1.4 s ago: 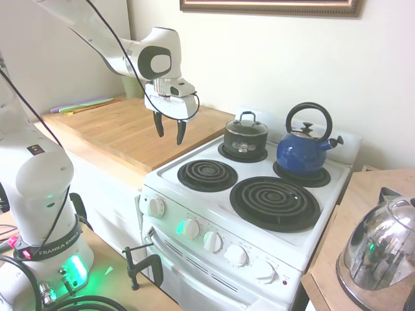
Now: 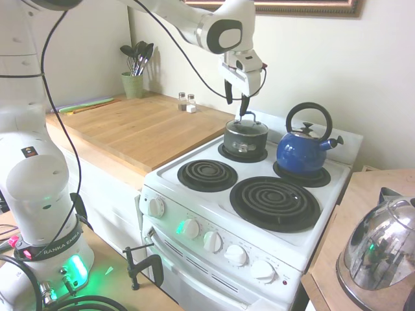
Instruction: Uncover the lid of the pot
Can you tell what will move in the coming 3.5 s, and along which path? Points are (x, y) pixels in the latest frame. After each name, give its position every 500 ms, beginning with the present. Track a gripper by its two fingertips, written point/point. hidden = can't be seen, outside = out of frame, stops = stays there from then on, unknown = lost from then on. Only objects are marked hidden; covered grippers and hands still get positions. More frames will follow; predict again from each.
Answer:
glass pot lid: (247, 126) (247, 126) (247, 126) (247, 126) (249, 120) (211, 101) (176, 104) (179, 127)
robot gripper: (230, 104)/(242, 116) (236, 108)/(244, 117) (241, 112)/(247, 117) (247, 116)/(249, 118) (250, 110)/(252, 111) (209, 89)/(211, 91) (176, 92)/(178, 94) (178, 117)/(180, 119)

